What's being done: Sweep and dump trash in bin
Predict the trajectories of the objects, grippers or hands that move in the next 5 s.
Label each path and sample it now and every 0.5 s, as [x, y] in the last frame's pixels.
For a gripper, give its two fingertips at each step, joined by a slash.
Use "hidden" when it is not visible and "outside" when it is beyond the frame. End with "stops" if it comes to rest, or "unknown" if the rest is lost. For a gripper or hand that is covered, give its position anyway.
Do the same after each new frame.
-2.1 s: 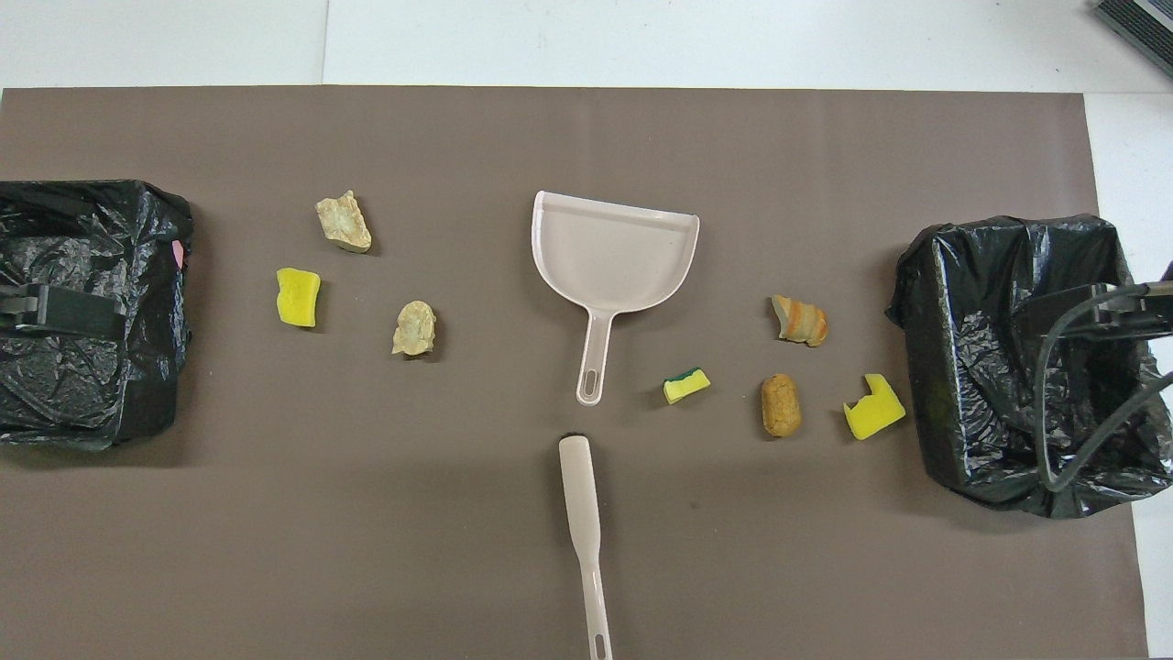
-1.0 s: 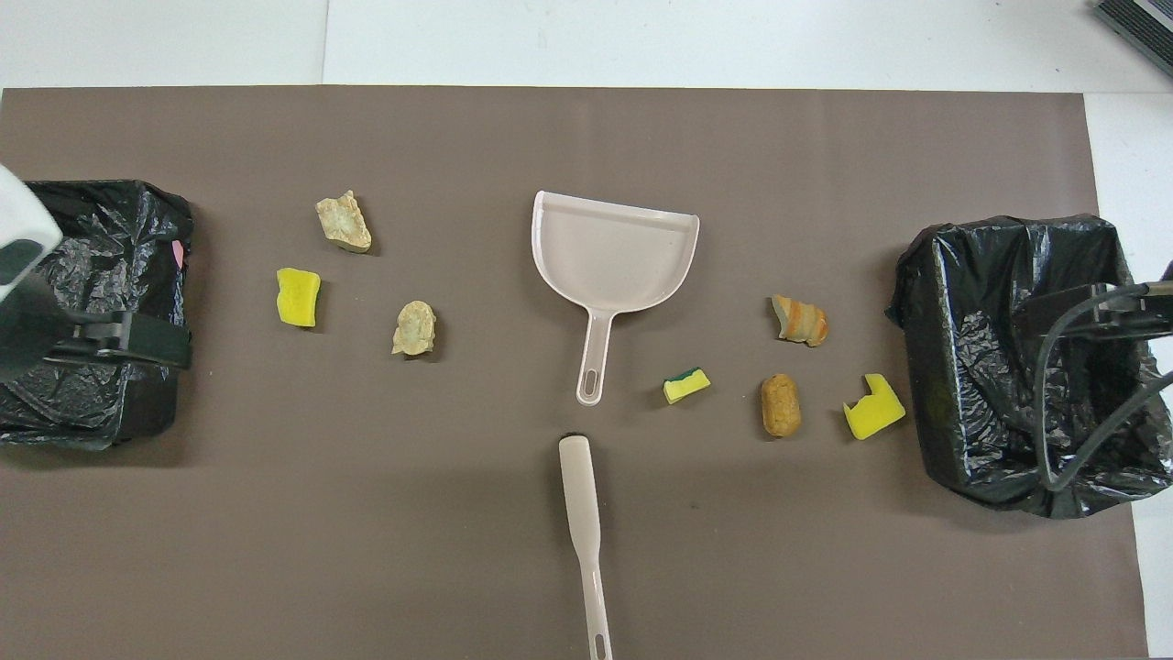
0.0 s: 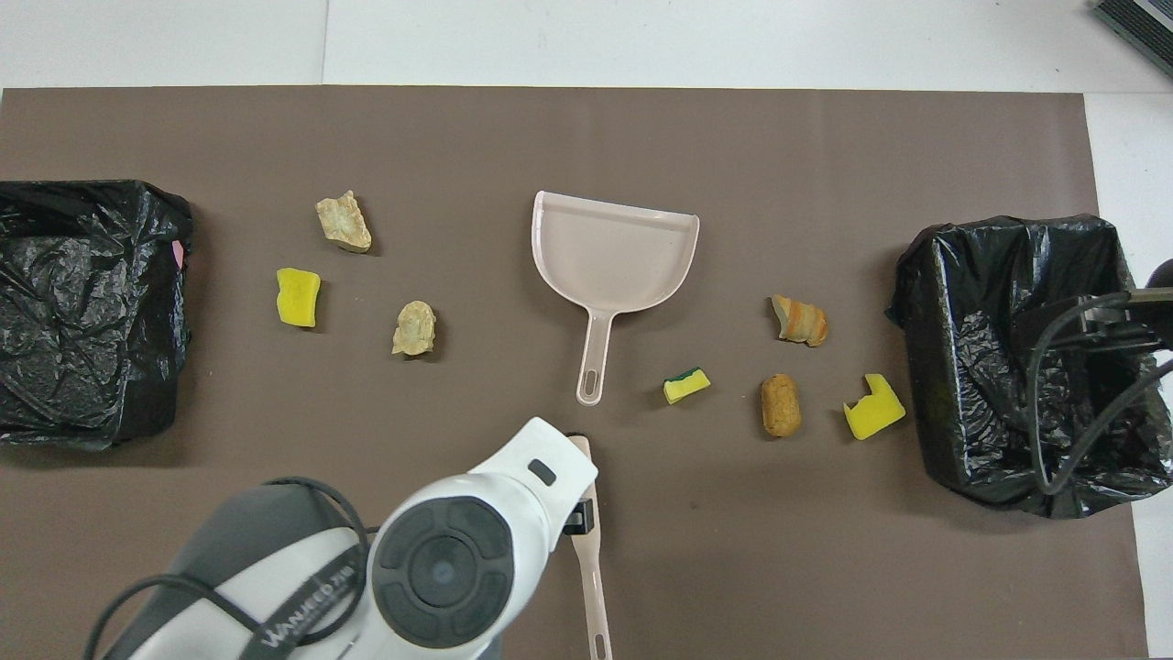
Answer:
beige dustpan: [612, 271] [612, 271] [612, 271] [612, 271] [612, 271] [612, 271] [612, 271] [612, 271] [612, 272] [603, 280] [576, 300]
beige hand brush: [586, 544] [586, 544] [586, 544] [586, 544] [564, 536] [483, 487] [377, 408] [301, 334] [260, 275] [293, 300] [318, 348]
angular beige food chunk: [343, 222] [343, 222] [343, 222] [343, 222] [343, 222] [343, 222] [343, 222] [343, 222] [347, 224] [373, 239] [418, 267]
yellow sponge piece: [297, 297] [297, 297] [297, 297] [297, 297] [297, 297] [297, 297] [297, 297] [297, 297] [298, 298] [318, 316] [370, 359]
robot's left gripper: [571, 519]/[488, 525] [617, 572]/[543, 575] [637, 593]/[565, 594] [635, 592]/[576, 595] [592, 602]/[573, 603] [519, 554]/[498, 556] [370, 436]/[347, 438] [243, 342]/[222, 338] [253, 323]/[234, 317] [302, 366]/[283, 361] [305, 386]/[284, 386]
robot's right gripper: [1120, 340]/[1017, 341] [996, 309]/[910, 316] [967, 308]/[883, 317] [965, 311]/[882, 320] [958, 311]/[874, 321] [879, 301]/[797, 303] [702, 315]/[629, 305] [620, 349]/[556, 341] [618, 356]/[584, 353] [624, 351]/[600, 355] [651, 368]/[633, 384]

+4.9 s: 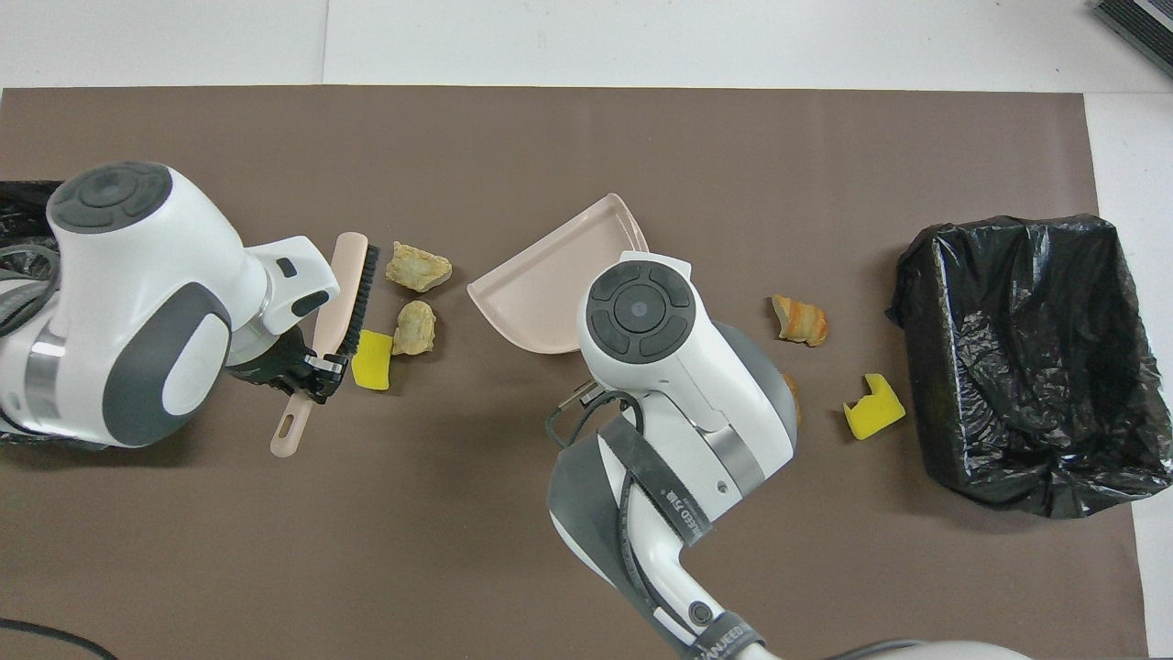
beige dustpan: [575, 295] [579, 313] [581, 321] [571, 326] [563, 323] [563, 323] [563, 323] [558, 321] [552, 317] [561, 301] [645, 269]
beige hand brush: [324, 343] [300, 365] [299, 379] [420, 424] [443, 409] [324, 313] [368, 312] [452, 377] [420, 356] [334, 331] [300, 329]
angular beige food chunk: [418, 268] [419, 266] [420, 266] [420, 266] [420, 266] [421, 267] [432, 275] [509, 322] [519, 317] [531, 301] [607, 271]
rounded beige food chunk: [414, 328] [414, 328] [414, 328] [472, 332] [529, 333] [528, 332] [528, 332] [548, 346] [563, 339] [575, 323] [654, 295]
yellow sponge piece: [370, 359] [370, 359] [370, 359] [461, 384] [484, 372] [464, 350] [464, 350] [504, 372] [504, 365] [514, 349] [591, 322]
robot's left gripper: [325, 394]/[304, 390] [260, 395]/[240, 402] [358, 447]/[338, 450] [468, 479]/[449, 480] [407, 408]/[386, 411] [307, 336]/[287, 333] [361, 357]/[344, 352] [471, 429]/[452, 429] [434, 400]/[414, 404] [351, 382]/[332, 387] [309, 383]/[289, 386]
robot's right gripper: [646, 368]/[626, 381] [679, 336]/[672, 358] [678, 327]/[674, 350] [667, 325]/[664, 347] [660, 323]/[657, 346] [660, 324]/[657, 346] [660, 324]/[657, 346] [656, 321]/[653, 343] [652, 318]/[650, 340] [660, 303]/[657, 326] [765, 270]/[761, 295]

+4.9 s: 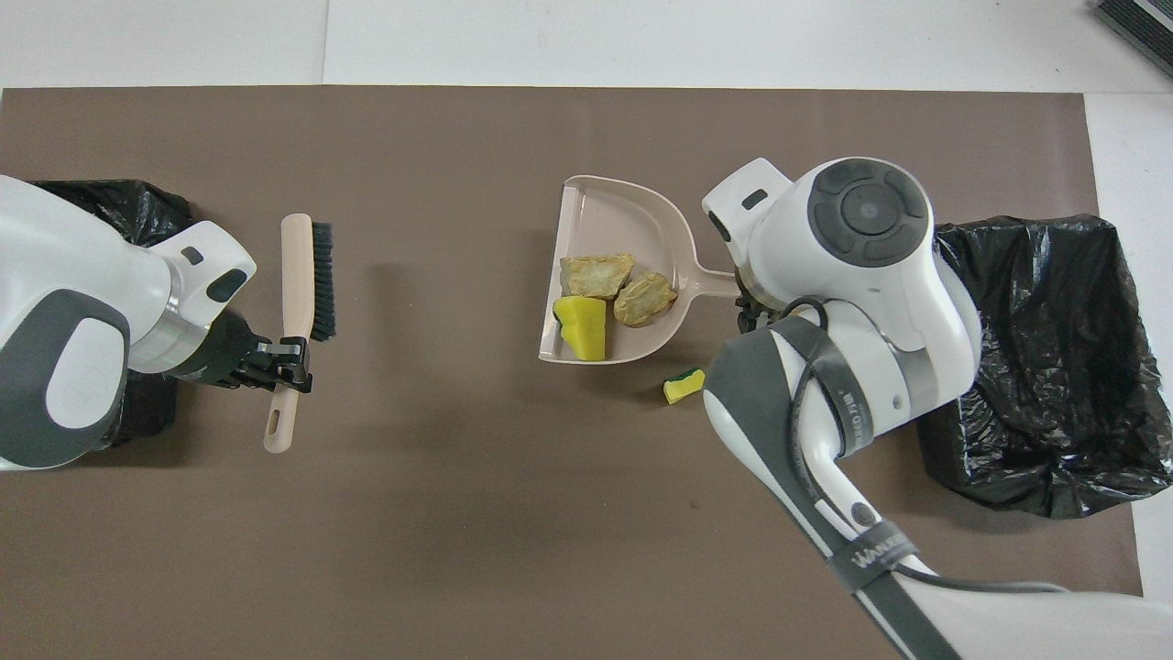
beige dustpan: [634, 273] [738, 238] [793, 246] [866, 267] [1001, 311] [1087, 330] [1139, 362] [1140, 381] [1129, 356] [991, 281] [900, 249]
beige hand brush: [297, 328] [323, 339] [454, 405] [525, 467] [542, 496] stops
angular beige food chunk: [596, 275] [696, 240] [753, 246] [819, 269] [930, 302] [998, 315] [990, 341] [975, 384] stops
rounded beige food chunk: [643, 299] [746, 268] [801, 275] [874, 293] [990, 322] [1066, 337] [1070, 346] [1004, 373] [1022, 366] [1030, 359] [1030, 359]
yellow sponge piece: [581, 326] [678, 290] [729, 295] [802, 322] [924, 357] [1005, 374] [1003, 394] [1001, 425] stops
robot's left gripper: [307, 381]/[287, 383] [327, 392]/[307, 393] [473, 459]/[451, 460] [554, 531]/[533, 533] [560, 545]/[540, 547] [560, 543]/[540, 545] [565, 545]/[545, 546] [566, 546]/[546, 548] [567, 544]/[547, 545] [566, 544]/[547, 545] [574, 543]/[537, 547]
robot's right gripper: [749, 273]/[746, 298] [859, 248]/[854, 274] [930, 261]/[924, 287] [1062, 279]/[1060, 306] [1160, 297]/[1159, 325] outside outside outside outside [1144, 325]/[1128, 352] [979, 318]/[955, 334]

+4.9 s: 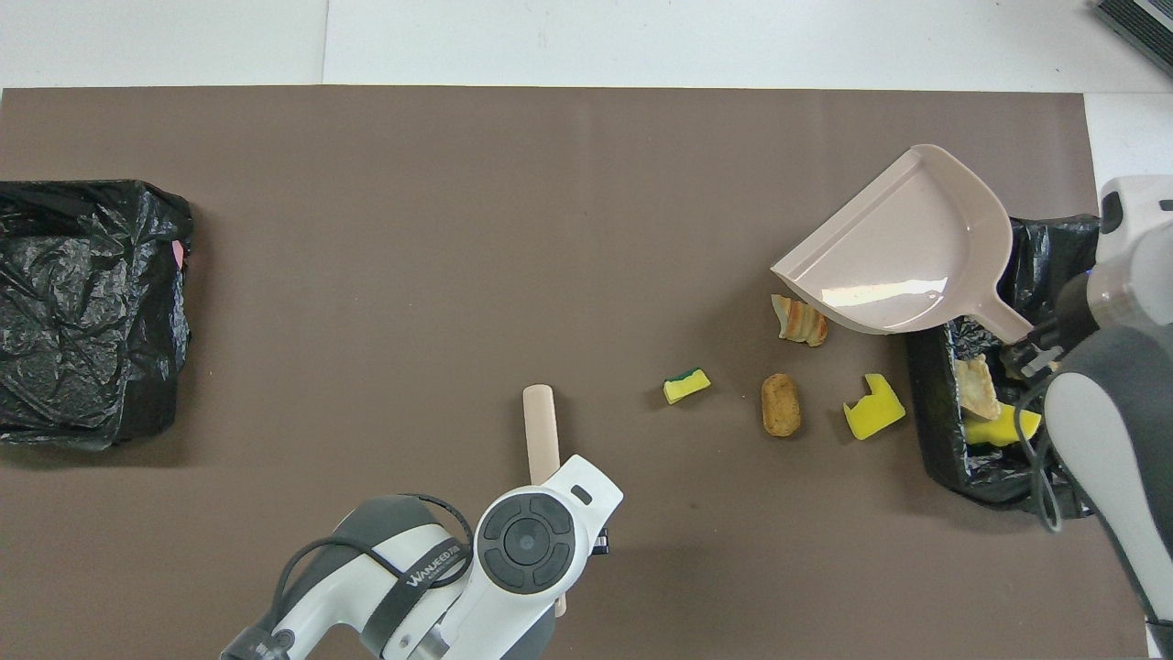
beige dustpan: [915, 255] [780, 200] [674, 199] [600, 198] [567, 216] [560, 226] stops
beige hand brush: [548, 499] [544, 508] [544, 508] [544, 508] [544, 508] [544, 508] [544, 508] [544, 508] [544, 508] [553, 503] [596, 494]
robot's left gripper: [572, 544]/[540, 546] [582, 540]/[526, 546] [560, 493]/[489, 505] [449, 401]/[379, 412] [347, 316]/[277, 326] [293, 239]/[218, 252] [310, 183]/[233, 195] [452, 163]/[379, 177] [553, 220]/[482, 225] [591, 283]/[524, 283] [582, 316]/[539, 315]
robot's right gripper: [998, 322]/[974, 339] [830, 302]/[804, 310] [688, 297]/[664, 301] [599, 296]/[576, 295] [572, 302]/[546, 302] [577, 302]/[534, 301] [585, 372]/[509, 371] [583, 519]/[509, 515] [574, 559]/[527, 557] [561, 555]/[542, 554] [663, 523]/[642, 520]

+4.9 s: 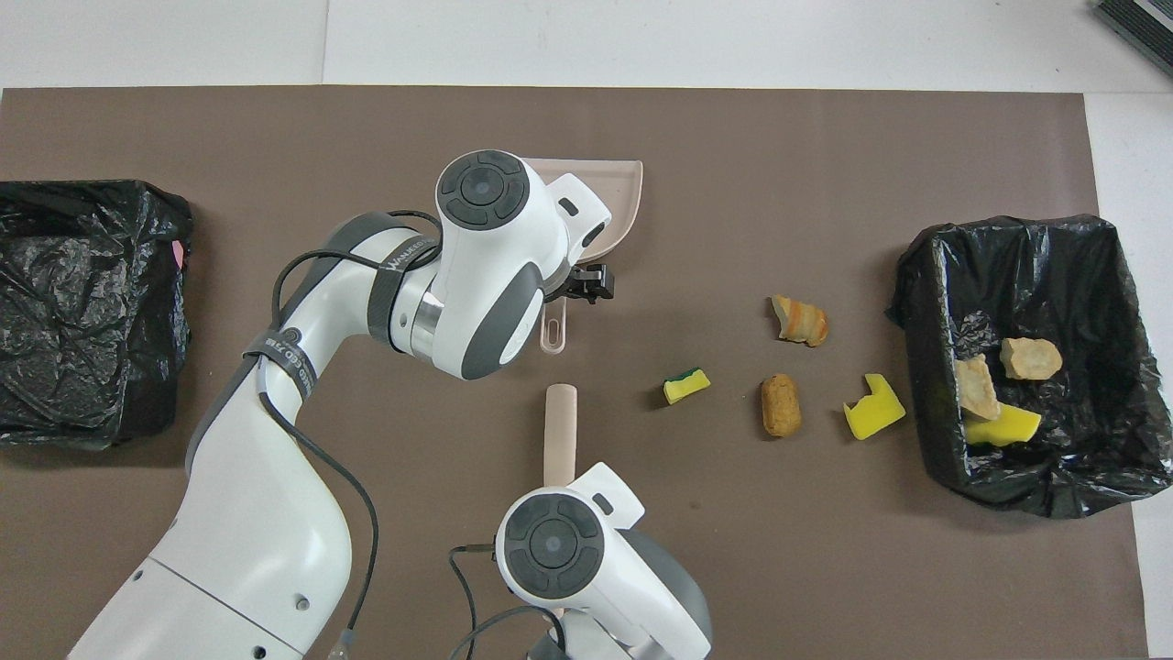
beige dustpan: [559, 226] [539, 227] [498, 220] [437, 217] [412, 266] [426, 329] [446, 344] stops
beige hand brush: [557, 500] [710, 476] [830, 472] [860, 478] [788, 449] [730, 411] [775, 384] [822, 371] [817, 366] [766, 356] [861, 339]
small yellow-green sponge piece: [686, 385] [686, 385] [686, 385] [686, 385] [663, 374] [630, 358] stops
striped croissant piece: [799, 321] [799, 321] [799, 321] [799, 321] [799, 321] [799, 321] [802, 321] [808, 323] hidden [827, 322] [828, 325]
brown oblong nugget: [781, 405] hidden hidden [781, 405] [737, 407] [672, 412] stops
notched yellow sponge piece: [874, 407] [874, 407] [877, 407] [872, 405] [788, 381] [706, 342] [741, 322] [776, 313] [765, 310] [687, 315] [693, 310]
robot's left gripper: [592, 309]/[532, 309] [556, 320]/[534, 319] [450, 301]/[428, 292] [305, 296]/[294, 276] [280, 335]/[278, 312] [315, 365]/[313, 342] [333, 380]/[329, 357] stops
robot's right gripper: [618, 535]/[598, 533] [765, 512]/[744, 507] [867, 540]/[845, 534] [854, 531]/[834, 525] [744, 496]/[724, 494] [767, 464]/[745, 465] [832, 436]/[812, 439] [883, 423]/[864, 427] [782, 437]/[764, 443] [835, 406]/[816, 413] [934, 394]/[913, 399]

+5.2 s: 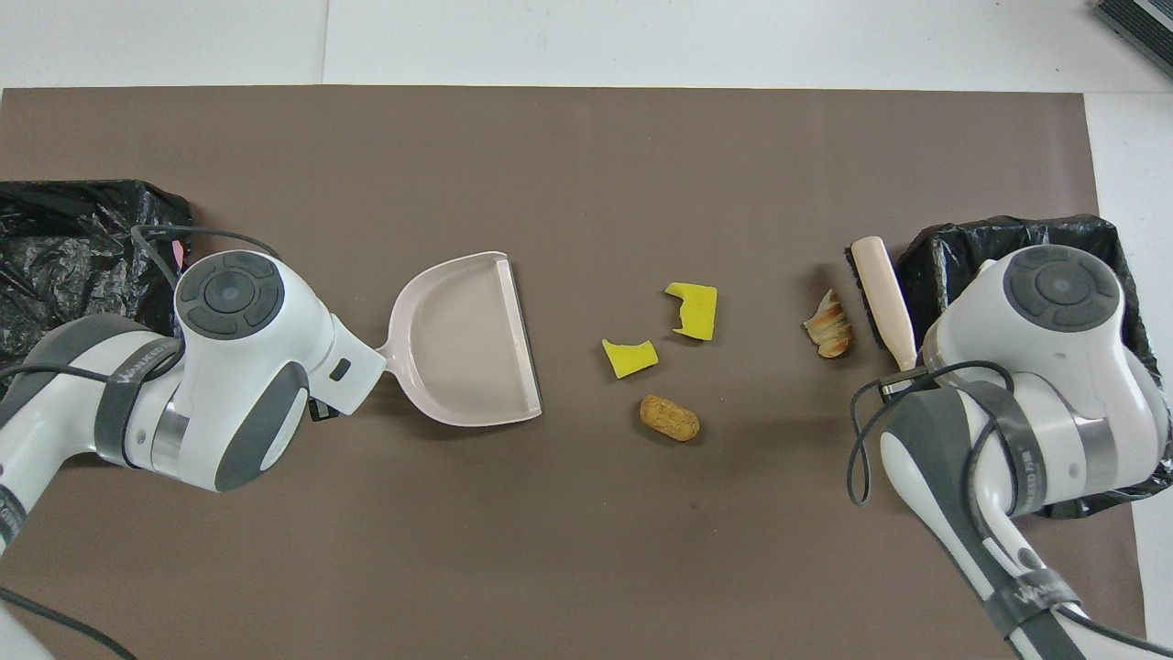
beige dustpan: [453, 345] [447, 343] [469, 352] [475, 352] [470, 347] [466, 358] [479, 393] [484, 405] [445, 360] [369, 301] [218, 230]
beige hand brush: [898, 335] [739, 370] [662, 365] [592, 376] [594, 407] [665, 464] [650, 484] [600, 460] [539, 451] [653, 426] [619, 468]
small yellow-green sponge piece: [630, 358] [630, 358] [592, 356] [523, 374] [471, 380] [462, 391] [474, 424] [478, 434] [439, 397] [369, 343] [225, 283]
striped croissant piece: [828, 326] [699, 339] [627, 332] [543, 339] [483, 338] [478, 351] [493, 385] [499, 396] [441, 355] [362, 295] [210, 230]
brown oblong nugget: [669, 418] [669, 418] [633, 416] hidden hidden [618, 422] [600, 413] [572, 401] [486, 350] [406, 286] [254, 210]
notched yellow sponge piece: [693, 310] [680, 303] [609, 293] [515, 304] [449, 304] [446, 314] [467, 346] [473, 358] [426, 313] [340, 257] [180, 188]
robot's left gripper: [337, 383]/[332, 361] [341, 393]/[333, 371] [376, 410]/[368, 388] [392, 419]/[384, 397] [360, 402]/[351, 382] [353, 403]/[347, 381] [371, 440]/[368, 417] [372, 441]/[368, 419] [335, 411]/[329, 389] [256, 370]/[245, 350] [92, 329]/[79, 308]
robot's right gripper: [907, 403]/[887, 407] [770, 422]/[752, 426] [653, 421]/[635, 423] [569, 436]/[551, 438] [643, 472]/[622, 472] [705, 564]/[685, 561] [663, 543]/[644, 542] [565, 509]/[546, 509] [552, 506]/[532, 506] [681, 490]/[659, 492] [642, 525]/[622, 529]

